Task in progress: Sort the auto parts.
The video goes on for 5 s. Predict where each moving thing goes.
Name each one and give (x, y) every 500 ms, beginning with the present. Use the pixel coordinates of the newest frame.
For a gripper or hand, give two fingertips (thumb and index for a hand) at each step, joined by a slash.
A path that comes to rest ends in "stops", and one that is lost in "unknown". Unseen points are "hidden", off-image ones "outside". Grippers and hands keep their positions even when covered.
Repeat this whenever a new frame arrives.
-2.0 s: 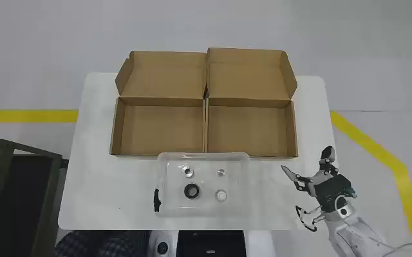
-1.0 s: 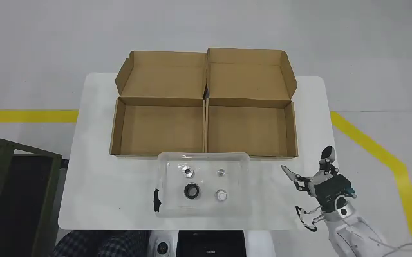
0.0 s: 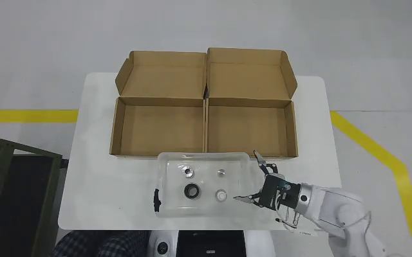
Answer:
white plastic bottle: (221, 195) (221, 195) (221, 195) (221, 195) (221, 195) (220, 192) (227, 179) (240, 159) (253, 140) (251, 128) (238, 122)
robot's right gripper: (234, 200)/(250, 153) (220, 209)/(229, 162) (218, 209)/(226, 164) (217, 211)/(223, 169) (215, 204)/(218, 179) (213, 198)/(214, 187) (213, 179)/(216, 166) (231, 148)/(236, 137) (254, 133)/(259, 123) (241, 135)/(248, 125) (230, 127)/(237, 118)

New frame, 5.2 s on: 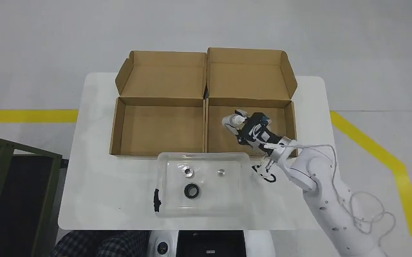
white plastic bottle: (233, 120) (227, 118) (221, 115) stops
robot's right gripper: (226, 123)/(233, 115) (216, 116)/(222, 108) (213, 116)/(219, 108) (209, 123)/(228, 99) (214, 136)/(238, 101) (210, 178)/(227, 135) (208, 204)/(218, 158) (212, 204)/(219, 163) (215, 187)/(221, 162) (216, 181)/(221, 162) (217, 175)/(219, 169)

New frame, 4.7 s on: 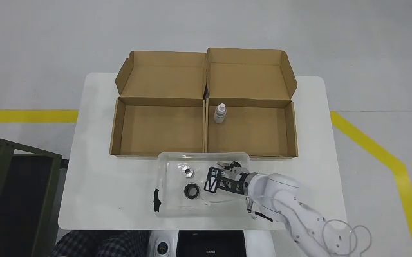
small beige part with silver cap: hidden hidden hidden (204, 168) (212, 157) (220, 149) (222, 146) (233, 135) hidden hidden hidden
robot's right gripper: (217, 180)/(221, 163) (215, 176)/(216, 171) (204, 177)/(205, 171) (199, 171)/(201, 164) (209, 159)/(212, 152) (218, 151)/(221, 144) (217, 151)/(220, 145) (224, 141)/(227, 136) (235, 125)/(238, 120) (234, 119)/(238, 115) (230, 120)/(233, 116)

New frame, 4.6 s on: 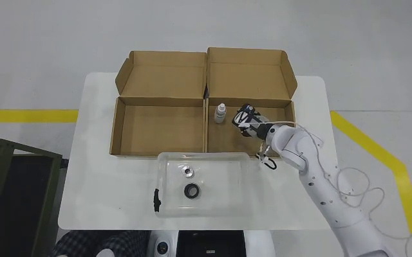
robot's right gripper: (234, 119)/(237, 115) (231, 120)/(233, 116) (227, 124)/(236, 110) (228, 128)/(242, 107) (205, 167)/(216, 137) (188, 187)/(193, 158) (183, 184)/(186, 162) (184, 181)/(186, 159) (184, 180)/(186, 159) (184, 179)/(185, 164) (181, 177)/(182, 165)

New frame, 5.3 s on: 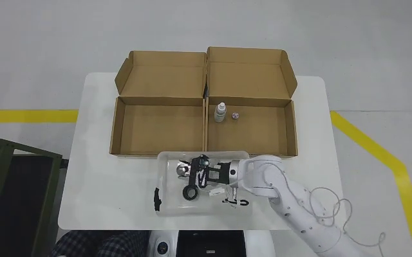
silver metal cylinder: (183, 170) (195, 159) (207, 147) (203, 144) (199, 141) (189, 136) hidden hidden hidden hidden (187, 118)
white handheld controller: hidden hidden hidden hidden hidden hidden (51, 237) (57, 231) (59, 229) (52, 234) hidden
human hand: outside outside outside outside outside outside (33, 239)/(67, 229) (41, 231)/(71, 223) (45, 229)/(74, 222) (36, 235)/(67, 225) outside
robot's right gripper: (179, 176)/(181, 163) (191, 162)/(195, 147) (202, 153)/(205, 139) (203, 148)/(207, 134) (194, 146)/(199, 133) (181, 137)/(186, 125) (176, 120)/(181, 110) (177, 115)/(182, 106) (180, 118)/(185, 109) (175, 121)/(183, 106) (162, 135)/(169, 115)

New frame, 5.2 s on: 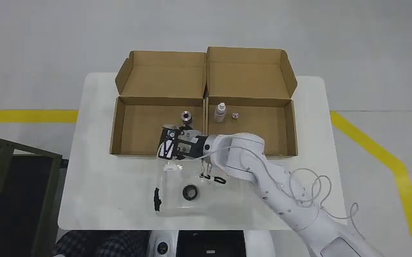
black cylindrical filter: (191, 192) (191, 192) (191, 192) (191, 192) (189, 192) (188, 192) (186, 190) (183, 184) (185, 169) (187, 152) (187, 148)
robot's right gripper: (160, 149)/(167, 127) (171, 181)/(174, 156) (180, 202)/(181, 177) (187, 205)/(187, 181) (189, 205)/(189, 180) (187, 206)/(186, 180) (183, 202)/(183, 183) (179, 195)/(180, 175) (180, 180)/(184, 158) (180, 163)/(186, 141) (180, 159)/(187, 136)

